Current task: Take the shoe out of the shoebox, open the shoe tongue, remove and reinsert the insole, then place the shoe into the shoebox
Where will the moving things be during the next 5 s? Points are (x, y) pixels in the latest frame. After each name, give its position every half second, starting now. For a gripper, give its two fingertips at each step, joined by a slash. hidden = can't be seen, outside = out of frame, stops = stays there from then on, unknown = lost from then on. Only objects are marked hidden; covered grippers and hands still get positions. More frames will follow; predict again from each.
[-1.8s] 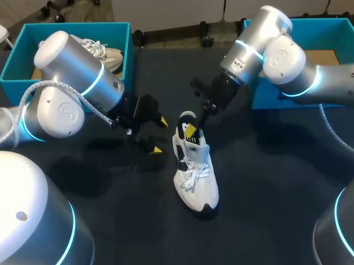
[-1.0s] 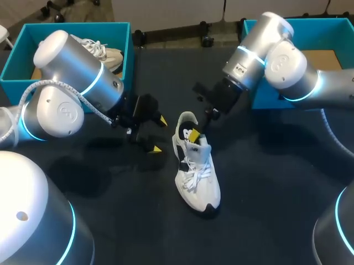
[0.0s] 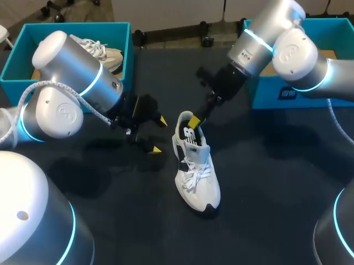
robot's left gripper: (164, 127)/(159, 151) (163, 129)/(159, 153) (163, 130)/(159, 153) (163, 130)/(159, 154) (160, 128)/(156, 151) (157, 121)/(151, 145) (145, 106)/(138, 129) (131, 87)/(121, 110) (129, 85)/(118, 108) stops
robot's right gripper: (191, 127)/(195, 126) (193, 128)/(194, 128) (192, 129)/(192, 129) (192, 127)/(195, 126) (198, 120)/(201, 119) (202, 120)/(202, 120) (202, 117)/(202, 117) (199, 121)/(199, 121) (196, 122)/(196, 122) (193, 128)/(193, 128) (191, 138)/(191, 138)

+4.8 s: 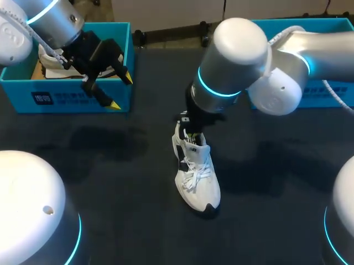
robot's right gripper: (190, 135)/(190, 135) (196, 141)/(196, 141) (193, 142)/(193, 142) (192, 144)/(192, 144) (196, 135)/(196, 135) (192, 140)/(192, 140) (188, 140)/(188, 140) (185, 138)/(185, 138) (189, 138)/(189, 138) (194, 144)/(194, 144) (185, 147)/(199, 146)

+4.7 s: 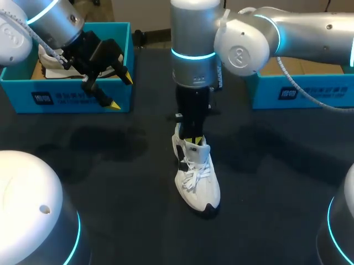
robot's right gripper: (192, 145)/(193, 145) (180, 149)/(203, 147) (180, 152)/(208, 150) (179, 152)/(208, 151) (178, 148)/(208, 145) (179, 147)/(211, 145) (188, 158)/(207, 158) (194, 153)/(199, 153) (192, 147)/(197, 147) (192, 151)/(203, 151) (192, 153)/(206, 152)

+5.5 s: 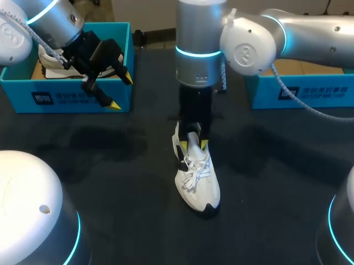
robot's right gripper: (187, 149)/(199, 148) (188, 145)/(200, 144) (189, 142)/(195, 141) (192, 143)/(199, 142) (190, 142)/(200, 141) (189, 131)/(201, 127) (178, 126)/(197, 108) (181, 129)/(197, 107) (182, 125)/(185, 100) (187, 127)/(187, 103) (189, 130)/(187, 111)

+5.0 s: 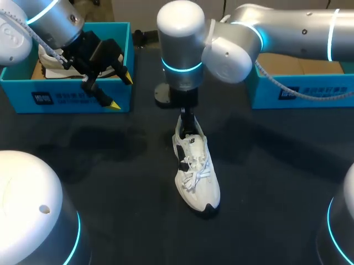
white sneaker: (196, 165) (196, 158) (204, 138) (212, 118) (219, 103) (226, 95) (267, 76) (295, 66) (309, 61) (323, 58) (352, 53)
robot's right gripper: (189, 130)/(187, 111) (189, 122)/(189, 119) (194, 110)/(194, 107) (209, 74)/(209, 71) (215, 57)/(215, 53) (216, 55)/(216, 51) (254, 37)/(254, 34) (283, 25)/(283, 22) (289, 27)/(288, 24) (313, 20)/(312, 17) (346, 21)/(346, 18)

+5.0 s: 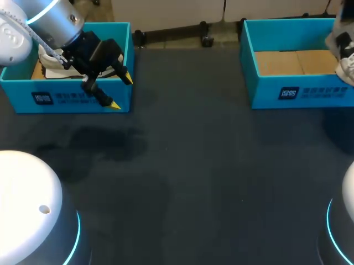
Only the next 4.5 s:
white sneaker: (352, 53) (344, 51) (337, 49) (330, 45) (325, 43) (325, 36) (320, 40) (316, 43) (315, 52) (311, 61)
robot's right gripper: (346, 21)/(346, 18) outside outside outside outside outside outside outside outside outside

